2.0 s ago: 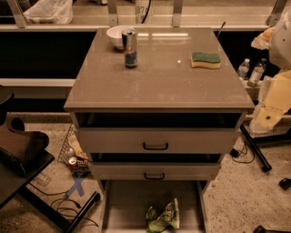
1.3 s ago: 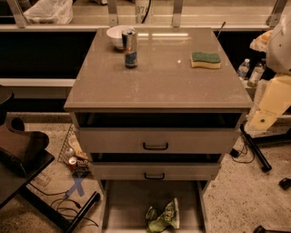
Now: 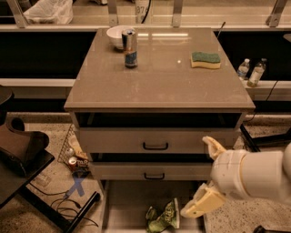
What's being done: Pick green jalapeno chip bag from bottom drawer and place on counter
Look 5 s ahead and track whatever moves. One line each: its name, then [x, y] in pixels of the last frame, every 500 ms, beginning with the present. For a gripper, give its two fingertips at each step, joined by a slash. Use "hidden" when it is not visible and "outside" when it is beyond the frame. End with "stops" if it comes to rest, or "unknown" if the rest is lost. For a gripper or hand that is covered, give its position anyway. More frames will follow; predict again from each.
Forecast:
robot gripper: [204, 138]/[181, 213] [205, 134]/[178, 201] [206, 141]/[178, 202] [206, 153]/[180, 210] [202, 165]/[182, 220] [198, 177]/[180, 230] [196, 179]/[178, 231] [186, 183]/[168, 231] [170, 188]/[153, 231] [163, 192]/[148, 231] [161, 196]/[149, 231]

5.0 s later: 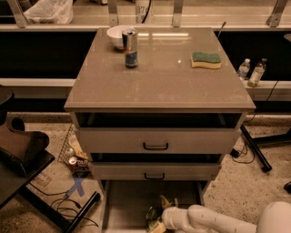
green jalapeno chip bag: [163, 218] [161, 219] [157, 222] [154, 225] [153, 226] [158, 225] [173, 220] [189, 214] [203, 209] [204, 205] [207, 195]
robot gripper: [161, 196]/[149, 231] [160, 202]/[151, 231] [151, 212]/[146, 231] [149, 217]/[147, 226] [149, 218]/[148, 224] [154, 217]/[153, 222] [170, 211]/[169, 216] [186, 204]/[185, 209] [199, 198]/[198, 203] [200, 194]/[199, 199] [203, 182]/[202, 187]

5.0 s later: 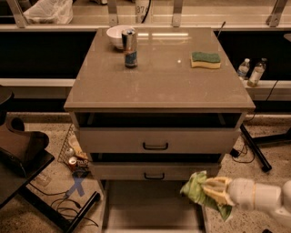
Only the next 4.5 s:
green jalapeno chip bag: [207, 195] [215, 173] [224, 150] [230, 127] [231, 106] [223, 93] [216, 90] [208, 86] [200, 83] [194, 81]
robot gripper: [203, 182]/[202, 187] [212, 158]/[210, 163] [220, 132]/[217, 138] [225, 108]/[221, 113] [225, 87]/[220, 92] [218, 75]/[214, 79] [212, 71]/[208, 76] [204, 68]/[200, 73] [196, 66]/[192, 70] [191, 64]/[187, 68]

